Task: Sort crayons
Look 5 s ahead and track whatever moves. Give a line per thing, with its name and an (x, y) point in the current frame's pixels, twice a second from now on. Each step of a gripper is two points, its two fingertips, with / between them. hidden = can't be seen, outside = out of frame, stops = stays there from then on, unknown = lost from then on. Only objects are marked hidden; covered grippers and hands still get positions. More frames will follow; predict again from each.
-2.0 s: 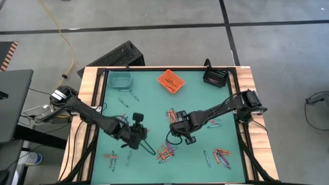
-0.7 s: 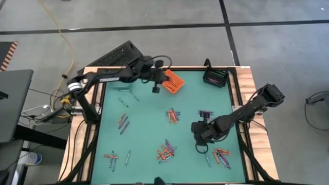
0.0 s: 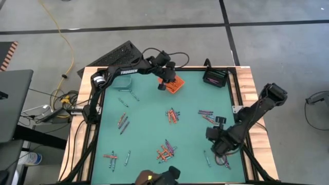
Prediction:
teal crayon: (214, 126) (214, 126) (214, 126) hidden hidden hidden hidden hidden (190, 116) stops
robot's left gripper: (175, 81)/(175, 82) (174, 81)/(173, 82) (165, 87)/(163, 92) (164, 106)/(161, 111) (163, 117)/(159, 122) (163, 115)/(159, 120) (176, 120)/(173, 125) (189, 116)/(188, 123) (191, 114)/(190, 121) (191, 115)/(190, 118) (189, 117)/(189, 117)
robot's right gripper: (212, 131)/(212, 129) (217, 129)/(218, 127) (214, 130)/(214, 128) (212, 128)/(212, 127) (210, 129)/(210, 127) (207, 132)/(207, 132) (199, 127)/(199, 127) (195, 119)/(195, 119) (188, 116)/(188, 116) stops

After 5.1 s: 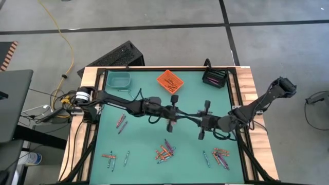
teal crayon: (187, 116) (162, 102) hidden hidden hidden hidden hidden hidden hidden hidden hidden
robot's left gripper: (187, 116)/(187, 116) (158, 94)/(158, 94) (129, 78)/(129, 78) (118, 80)/(118, 80) (117, 81)/(118, 83) (122, 91)/(122, 94) (121, 100)/(121, 102) (121, 101)/(121, 102) (123, 99)/(123, 99) (125, 85)/(125, 85) (120, 78)/(120, 78)
robot's right gripper: (187, 116)/(187, 113) (189, 116)/(191, 110) (190, 119)/(191, 113) stops

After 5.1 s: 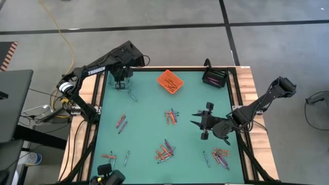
robot's left gripper: (120, 78)/(120, 79) (123, 79)/(123, 83) (131, 87)/(131, 90) (132, 92)/(131, 95) (136, 95)/(135, 98) (135, 99)/(134, 101) (137, 98)/(137, 98) (136, 94)/(136, 94) (131, 85)/(131, 85) (124, 82)/(124, 82) (124, 80)/(124, 80)
robot's right gripper: (191, 121)/(192, 115) (191, 121)/(192, 115) (191, 120)/(192, 115) (191, 120)/(192, 115) (191, 120)/(192, 115) (191, 120)/(192, 115) (191, 120)/(192, 114) (191, 119)/(192, 114) (195, 118)/(196, 113) (206, 114)/(208, 110) (207, 117)/(209, 113)

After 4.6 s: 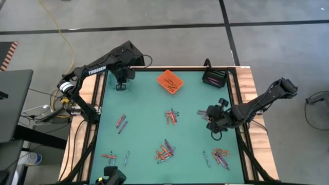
robot's left gripper: (124, 81)/(124, 81) (124, 80)/(124, 80) (124, 80)/(124, 81) (123, 78)/(123, 81) (123, 77)/(124, 80) (127, 73)/(127, 76) (130, 74)/(131, 77) (137, 80)/(137, 83) (138, 83)/(138, 86) (140, 85)/(141, 88) (144, 86)/(144, 90)
robot's right gripper: (208, 113)/(210, 108) (206, 121)/(208, 116) (215, 135)/(215, 130) (224, 145)/(225, 140) (224, 151)/(225, 145) (224, 147)/(225, 144) (223, 148)/(224, 143) (222, 152)/(224, 146) (222, 153)/(223, 148) (223, 154)/(224, 149) (224, 151)/(224, 150)

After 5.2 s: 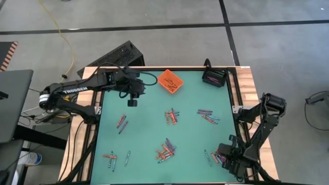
orange crayon: (221, 154) hidden hidden (178, 89) (171, 82) stops
purple crayon: (170, 144) (172, 143) (180, 138) (188, 132) (195, 127) (201, 123) (204, 121) (204, 120) (204, 120) hidden hidden
purple crayon: (170, 148) (172, 147) (176, 145) (186, 137) (196, 131) (202, 127) (205, 125) stops
orange crayon: (167, 150) (170, 147) (172, 145) (179, 138) (187, 131) (193, 126) (198, 122) (201, 121) (201, 121) hidden hidden
robot's left gripper: (146, 89)/(146, 93) (154, 102)/(153, 106) (160, 118)/(159, 122) (158, 126)/(157, 130) (158, 132)/(157, 136) (157, 133)/(156, 137) (157, 133)/(156, 137) (153, 124)/(152, 128) (139, 103)/(138, 106) (134, 90)/(133, 93) (133, 88)/(131, 90)
robot's right gripper: (224, 148)/(224, 148) (217, 135)/(217, 135) (200, 111)/(200, 111) (182, 93)/(182, 93) (171, 81)/(171, 81) (170, 80)/(171, 79) (171, 79)/(173, 75) (183, 95)/(184, 91) (189, 113)/(189, 108) (189, 119)/(190, 113) (189, 121)/(190, 115)

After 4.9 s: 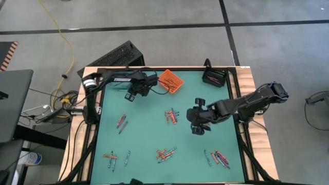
robot's left gripper: (133, 88)/(131, 91) (131, 88)/(130, 91) (128, 89)/(127, 91) (125, 91)/(124, 94) (126, 94)/(126, 94) (127, 96)/(127, 96) (126, 86)/(126, 86) (124, 100)/(124, 104) (129, 107)/(129, 112) (129, 109)/(129, 113) (130, 111)/(130, 112)
robot's right gripper: (189, 120)/(190, 115) (190, 122)/(190, 116) (189, 122)/(190, 116) (190, 124)/(191, 118) (191, 124)/(192, 118) (191, 124)/(192, 118) (192, 124)/(192, 118) (193, 126)/(194, 121) (193, 125)/(193, 120) stops

